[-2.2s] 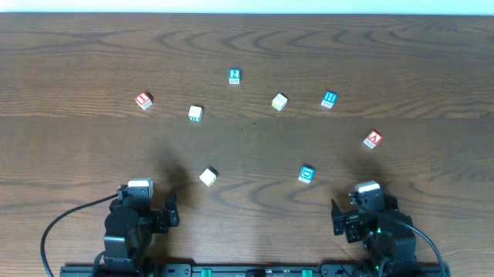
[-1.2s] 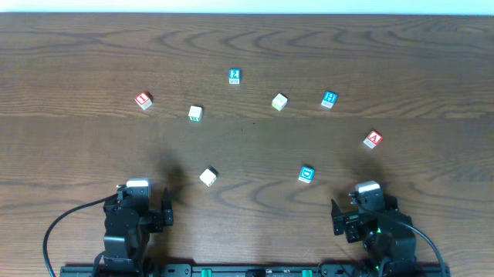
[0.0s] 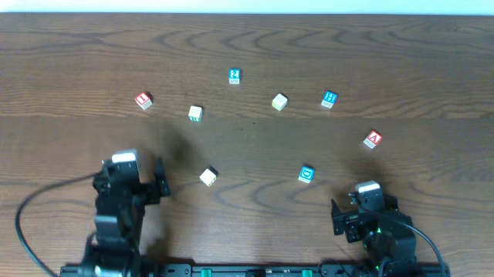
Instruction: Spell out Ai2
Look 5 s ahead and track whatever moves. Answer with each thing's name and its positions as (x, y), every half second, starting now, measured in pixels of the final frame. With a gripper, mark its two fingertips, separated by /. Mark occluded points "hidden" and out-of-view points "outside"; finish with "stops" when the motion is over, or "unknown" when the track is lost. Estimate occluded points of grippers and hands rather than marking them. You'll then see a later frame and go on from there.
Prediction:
robot's left gripper: (117, 163)/(157, 159) (94, 109)/(134, 97) (114, 83)/(146, 69) (137, 96)/(164, 77) (131, 103)/(157, 83) (139, 109)/(155, 97) (142, 106)/(151, 99) (143, 105)/(150, 100) (173, 79)/(182, 76) (258, 95)/(267, 97) (252, 111)/(261, 111)

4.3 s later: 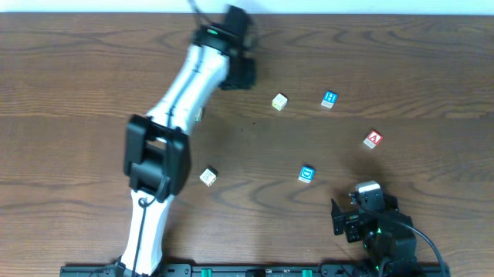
robot's left gripper: (240, 86)/(250, 86) (252, 108)/(261, 108) (252, 119)/(261, 119) (252, 126)/(261, 127) (249, 126)/(263, 126) (240, 115)/(257, 115) (246, 119)/(267, 119) (246, 119)/(269, 120) (246, 119)/(270, 121) (248, 119)/(272, 121) (234, 81)/(260, 83)

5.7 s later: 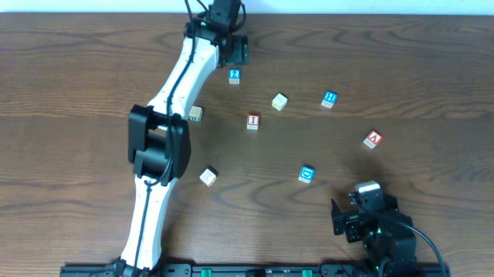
robot's left gripper: (210, 56)/(240, 55) (219, 68)/(247, 68) (227, 74)/(252, 75) (229, 75)/(247, 75) (229, 82)/(244, 82) (231, 81)/(242, 81) (230, 80)/(239, 80) (257, 83)/(267, 85) (261, 85)/(271, 87) (267, 84)/(278, 86) (267, 111)/(278, 113)

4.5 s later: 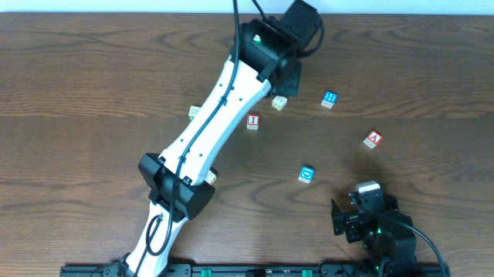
robot's left gripper: (267, 84)/(278, 86) (267, 111)/(278, 113) (268, 124)/(278, 126) (264, 120)/(273, 121) (265, 124)/(273, 125) (266, 124)/(275, 124) (264, 124)/(277, 125) (265, 124)/(276, 125) (265, 121)/(278, 122) (269, 92)/(285, 95) (224, 51)/(242, 52)

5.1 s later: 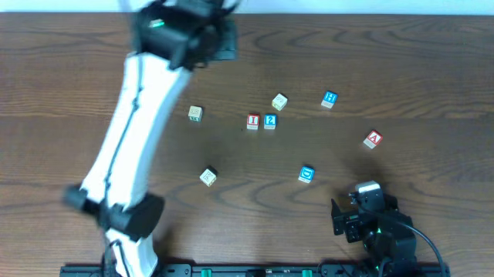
robot's left gripper: (205, 41)/(225, 41) (198, 91)/(213, 92) (182, 87)/(207, 86) (172, 85)/(199, 83) (169, 85)/(196, 83) (173, 88)/(199, 86) (173, 88)/(199, 86) (173, 88)/(199, 86) (165, 90)/(187, 87) (60, 90)/(84, 75) (66, 88)/(90, 73)
robot's right gripper: (334, 201)/(372, 191) (339, 174)/(376, 177) (382, 152)/(408, 172) (385, 132)/(417, 156) (363, 131)/(393, 152) (361, 133)/(377, 145) (362, 134)/(374, 143) (365, 136)/(373, 141) (332, 124)/(341, 126) (240, 99)/(249, 98) (232, 121)/(241, 120)

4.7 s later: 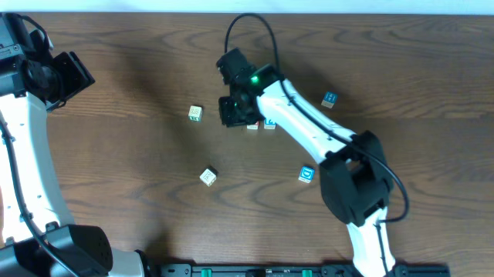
robot's left gripper: (64, 88)/(87, 74) (67, 88)/(90, 73) (66, 87)/(90, 72) (66, 87)/(90, 72) (66, 87)/(90, 72) (66, 87)/(90, 72) (66, 87)/(90, 72) (93, 78)/(112, 69) (177, 75)/(179, 75) (211, 92)/(212, 92) (218, 119)/(219, 119)
robot's right gripper: (228, 121)/(237, 120) (234, 118)/(243, 117) (232, 124)/(240, 123) (233, 124)/(241, 123) (233, 123)/(242, 122) (232, 124)/(243, 122) (230, 118)/(243, 116) (241, 99)/(242, 99) (324, 71)/(324, 71) (310, 92)/(310, 92) (291, 118)/(291, 118)

